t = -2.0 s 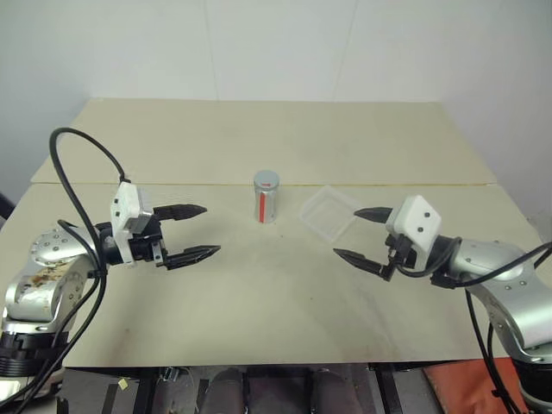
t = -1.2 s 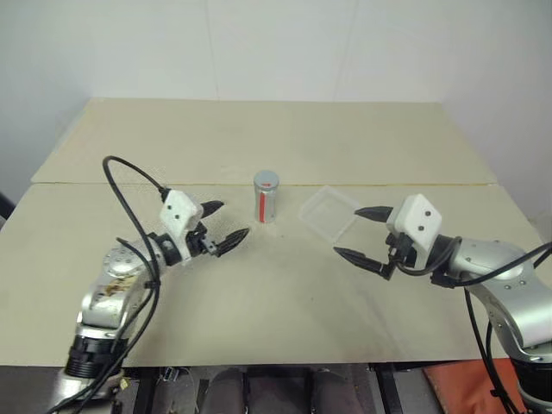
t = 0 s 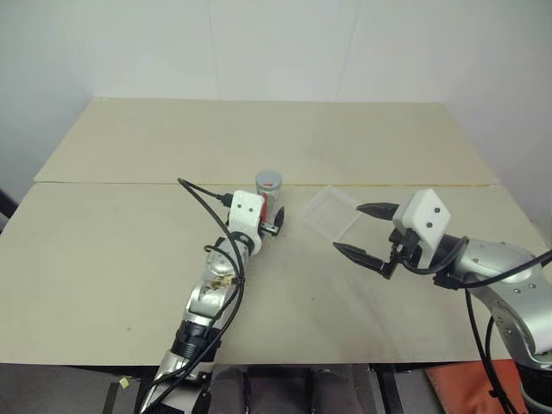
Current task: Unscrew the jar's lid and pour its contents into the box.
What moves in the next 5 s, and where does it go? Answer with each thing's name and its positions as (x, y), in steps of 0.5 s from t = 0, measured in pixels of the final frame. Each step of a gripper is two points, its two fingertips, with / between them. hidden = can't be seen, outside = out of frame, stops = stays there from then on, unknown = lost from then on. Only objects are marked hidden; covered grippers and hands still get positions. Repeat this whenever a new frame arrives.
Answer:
silver jar with red stripe: (267, 200) (267, 200) (268, 200) (269, 200) (260, 199) (242, 200) (244, 199) (247, 195) (245, 220) (239, 236) (230, 221)
gray lid with red mark: (267, 180) (267, 180) (269, 180) (271, 180) (259, 178) (237, 176) (240, 175) (242, 172) (242, 198) (236, 215) (226, 198)
left gripper: (249, 200)/(284, 206) (254, 194)/(285, 198) (257, 191)/(284, 194) (261, 188)/(282, 191) (257, 185)/(275, 194) (249, 185)/(259, 203) (254, 183)/(263, 205) (256, 181)/(263, 203) (255, 207)/(260, 231) (253, 226)/(254, 250) (242, 205)/(248, 228)
right gripper: (356, 208)/(333, 243) (354, 209)/(331, 245) (356, 209)/(332, 246) (357, 209)/(334, 247) (334, 184)/(310, 221) (296, 138)/(271, 176) (258, 139)/(235, 173) (237, 154)/(219, 179) (231, 180)/(224, 213) (225, 196)/(232, 235) (260, 159)/(243, 198)

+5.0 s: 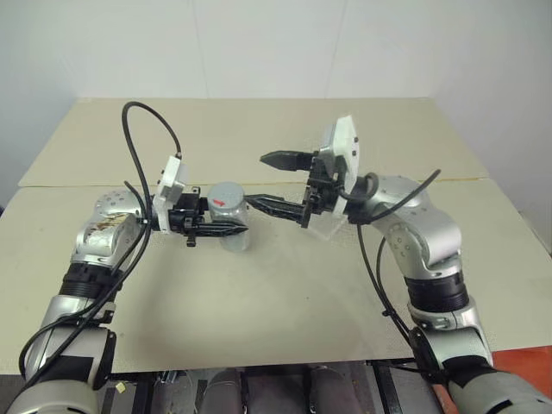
silver jar with red stripe: (230, 221) (241, 216) (235, 214) (229, 213) (228, 216) (239, 214) (238, 214) (237, 213) (232, 215) (241, 212) (242, 213)
gray lid with red mark: (226, 198) (238, 193) (232, 191) (225, 190) (223, 194) (235, 191) (235, 191) (233, 190) (228, 193) (237, 189) (239, 190)
left gripper: (242, 205)/(248, 228) (251, 198)/(258, 222) (245, 198)/(252, 220) (239, 197)/(245, 218) (239, 200)/(246, 222) (248, 198)/(255, 220) (248, 198)/(255, 220) (246, 197)/(252, 219) (243, 199)/(250, 221) (251, 195)/(259, 216) (252, 196)/(259, 218)
right gripper: (260, 159)/(243, 198) (231, 159)/(205, 196) (240, 166)/(213, 199) (253, 171)/(228, 204) (274, 171)/(252, 206) (232, 164)/(208, 199) (238, 165)/(214, 199) (248, 167)/(223, 202) (282, 156)/(255, 186) (262, 144)/(235, 179) (240, 153)/(213, 188)

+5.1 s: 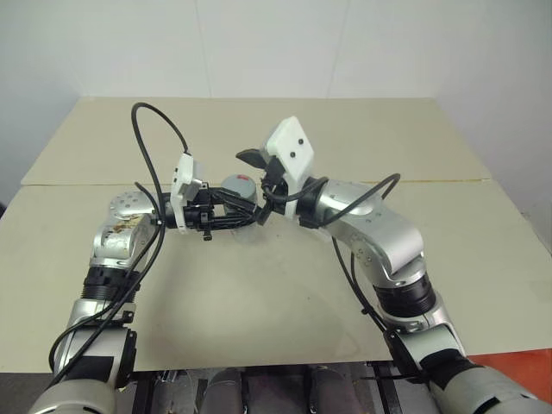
silver jar with red stripe: (242, 213) (241, 214) (239, 214) (235, 212) (234, 212) (237, 213) (237, 213) (235, 213) (236, 213) (237, 212) (237, 224)
gray lid with red mark: (239, 190) (238, 190) (235, 190) (231, 188) (229, 188) (233, 189) (233, 189) (231, 188) (231, 188) (232, 185) (240, 176)
left gripper: (252, 196)/(259, 218) (251, 197)/(258, 219) (248, 198)/(255, 220) (246, 196)/(252, 217) (245, 196)/(253, 217) (248, 197)/(256, 218) (248, 197)/(256, 218) (247, 197)/(254, 219) (247, 196)/(255, 219) (248, 195)/(257, 217) (249, 207)/(256, 229)
right gripper: (235, 155)/(209, 190) (234, 160)/(208, 195) (239, 166)/(216, 198) (254, 173)/(232, 204) (281, 169)/(260, 198) (245, 156)/(223, 191) (232, 159)/(211, 194) (224, 166)/(204, 198) (220, 168)/(205, 195) (218, 165)/(205, 193) (224, 155)/(213, 186)

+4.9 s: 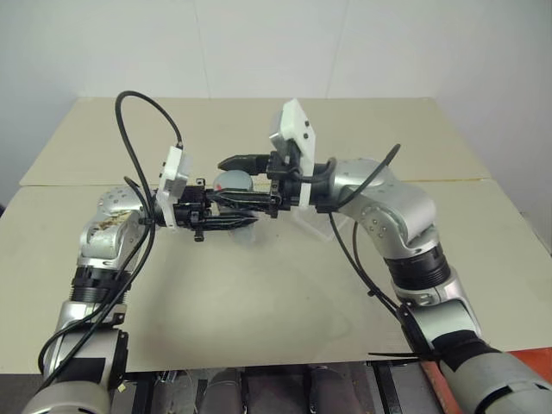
silver jar with red stripe: (239, 215) (230, 260) (229, 235) (247, 197) (271, 170) (303, 151) (329, 164) (327, 172) (298, 178) (270, 184) (259, 201)
gray lid with red mark: (233, 185) (269, 141) (294, 146) (350, 178) (381, 210) (399, 229) stops
left gripper: (250, 197)/(259, 219) (244, 247)/(247, 270) (241, 223)/(246, 246) (253, 186)/(265, 206) (270, 161)/(288, 178) (298, 147)/(318, 159) (336, 159)/(348, 167) (336, 165)/(345, 173) (300, 169)/(315, 177) (265, 172)/(285, 181) (252, 190)/(278, 202)
right gripper: (217, 166)/(206, 195) (253, 114)/(242, 149) (283, 122)/(268, 152) (342, 155)/(320, 177) (372, 184)/(345, 202) (384, 202)/(359, 221) (391, 196)/(366, 217) (387, 192)/(364, 214) (377, 188)/(354, 212) (367, 184)/(344, 209) (359, 184)/(337, 209)

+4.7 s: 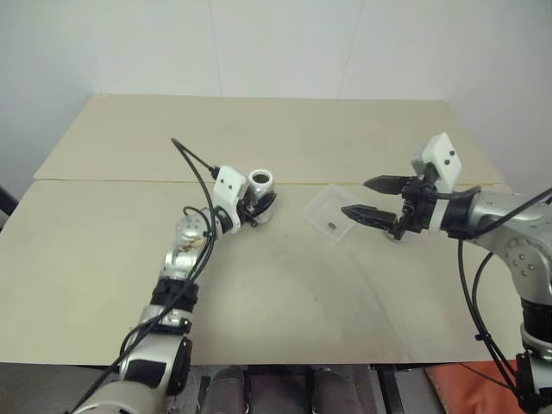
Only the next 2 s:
silver jar with red stripe: (261, 197) (258, 204) stops
left gripper: (256, 184)/(277, 193) (249, 194)/(279, 209) (233, 197)/(258, 220) (212, 196)/(223, 230) (199, 193)/(198, 237)
right gripper: (363, 184)/(341, 209) (356, 184)/(334, 210) (357, 188)/(336, 215) (364, 193)/(345, 223) (369, 201)/(353, 233)

